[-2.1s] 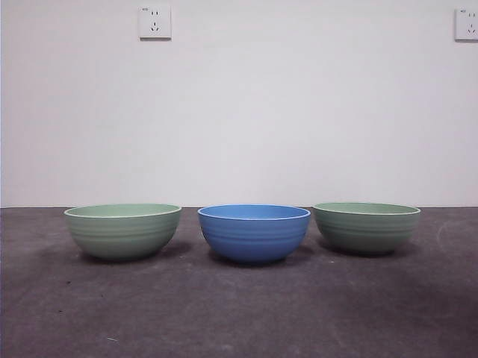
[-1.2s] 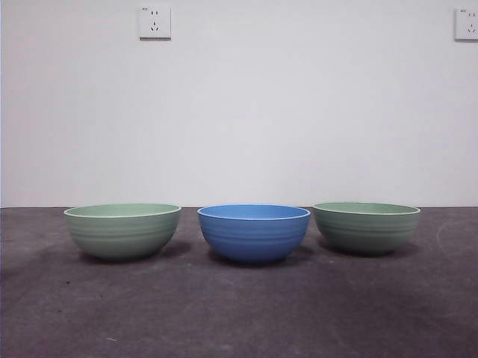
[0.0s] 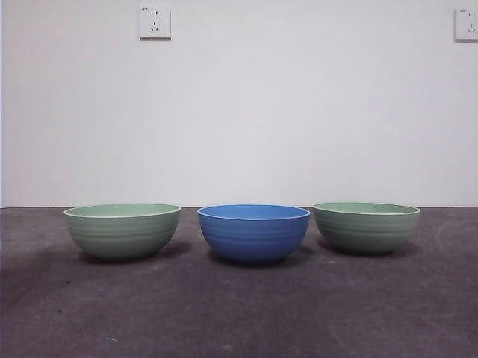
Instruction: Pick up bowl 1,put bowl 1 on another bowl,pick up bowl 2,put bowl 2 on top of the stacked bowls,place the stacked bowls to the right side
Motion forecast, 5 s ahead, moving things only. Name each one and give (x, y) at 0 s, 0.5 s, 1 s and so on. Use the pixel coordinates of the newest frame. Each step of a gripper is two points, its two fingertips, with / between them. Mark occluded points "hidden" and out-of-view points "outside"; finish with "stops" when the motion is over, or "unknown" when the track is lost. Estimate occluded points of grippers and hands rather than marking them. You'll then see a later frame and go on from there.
green bowl: (366, 227) (366, 227) (366, 227) (366, 227) (366, 227) (366, 227) (354, 212) (297, 158) (263, 188) (254, 215) (252, 219)
right gripper: outside outside (454, 24)/(459, 26) (408, 97)/(426, 103) (381, 172)/(449, 191) (392, 215)/(434, 226) (397, 206)/(405, 208) (339, 153)/(347, 155) (304, 182)/(313, 183) (281, 201)/(308, 205) (296, 107)/(336, 121)

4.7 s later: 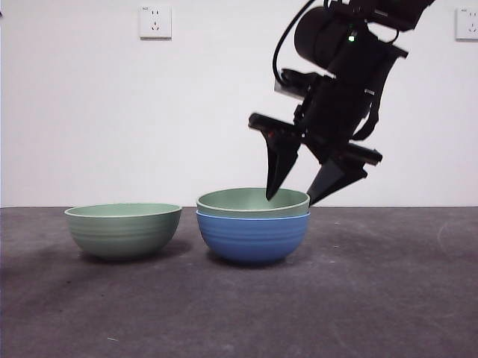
green bowl: (123, 231) (123, 231) (123, 231) (122, 229) (135, 195) (205, 119) (246, 189) (253, 207) stops
left gripper: outside (23, 181)/(85, 156) (38, 207)/(100, 190) (57, 222)/(99, 217) (84, 183)/(94, 184) (153, 109)/(163, 109) (196, 173)/(206, 175) (190, 192)/(224, 189) (150, 71)/(200, 63) outside outside
right gripper: (269, 200)/(308, 207) (313, 48)/(353, 66) outside outside outside outside outside outside (308, 64)/(364, 92) (291, 142)/(347, 169) (289, 203)/(320, 224)

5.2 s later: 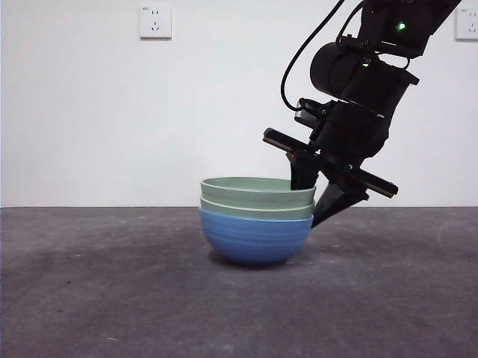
green bowl: (257, 219) (264, 169) (372, 191) (379, 217) stops
green bowl: (258, 207) (265, 157) (372, 178) (379, 205) stops
blue bowl: (255, 235) (262, 184) (372, 204) (379, 231) stops
right gripper: (295, 209)/(311, 227) (304, 159)/(318, 176) (412, 173)/(428, 185) (418, 200)/(435, 214) (422, 156)/(452, 168) outside outside outside outside outside outside

